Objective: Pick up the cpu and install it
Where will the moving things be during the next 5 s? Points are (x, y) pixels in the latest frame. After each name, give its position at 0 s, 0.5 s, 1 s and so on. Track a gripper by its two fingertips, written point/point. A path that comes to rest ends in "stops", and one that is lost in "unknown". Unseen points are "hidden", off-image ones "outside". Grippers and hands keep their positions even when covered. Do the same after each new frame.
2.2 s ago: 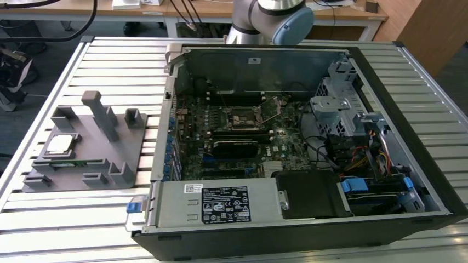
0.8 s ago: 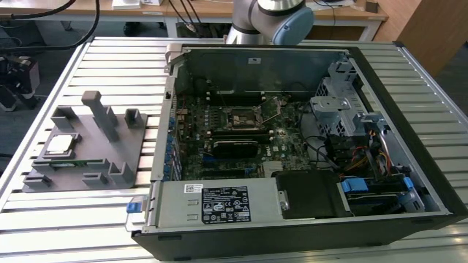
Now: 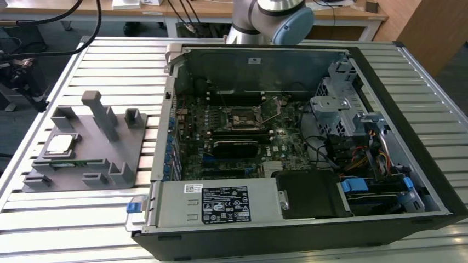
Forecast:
gripper: (45, 115)/(15, 113) (47, 114)/(13, 114) (48, 115)/(14, 116) (49, 115)/(14, 117) (50, 116)/(15, 118) (50, 117)/(16, 119) (51, 118)/(17, 120) (53, 121)/(19, 123) (56, 123)/(23, 126) (58, 123)/(25, 125) (60, 126)/(28, 128)

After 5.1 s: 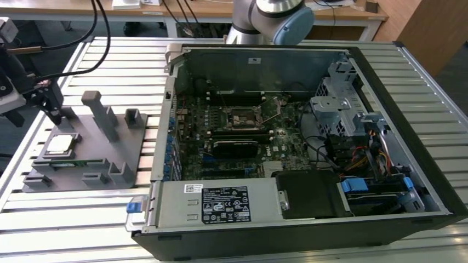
gripper: (60, 126)/(28, 129) (62, 128)/(30, 130) (62, 128)/(31, 131) (63, 129)/(31, 132) (64, 130)/(32, 132) (64, 131)/(33, 134) (65, 134)/(34, 136) (67, 136)/(36, 138) (68, 138)/(38, 141) (70, 140)/(40, 143) (72, 142)/(42, 144)

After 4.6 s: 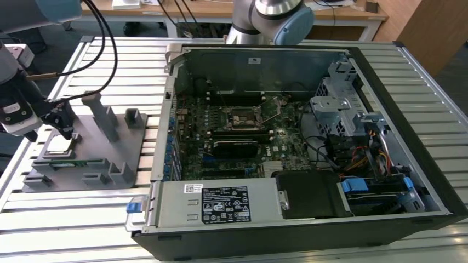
gripper: (71, 141)/(41, 143) (72, 142)/(42, 145) (73, 142)/(43, 145) (74, 143)/(44, 146) (75, 145)/(46, 146) (75, 145)/(47, 147) (76, 146)/(47, 148) (77, 147)/(48, 149) stops

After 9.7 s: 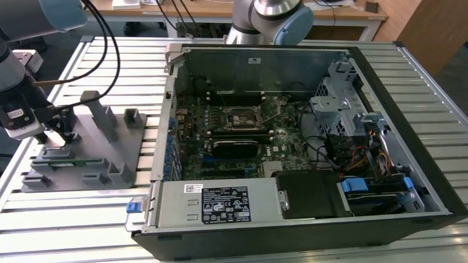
silver square CPU: (56, 139) (55, 138) (54, 137) (54, 137) (53, 137) (52, 135) (52, 134) (51, 133) (50, 132) stops
gripper: (71, 144)/(50, 145) (71, 143)/(50, 144) (70, 143)/(49, 144) (70, 143)/(49, 144) (70, 142)/(49, 143) (69, 141)/(48, 142) (68, 140)/(47, 141) (68, 140)/(46, 140) (67, 139)/(45, 140) stops

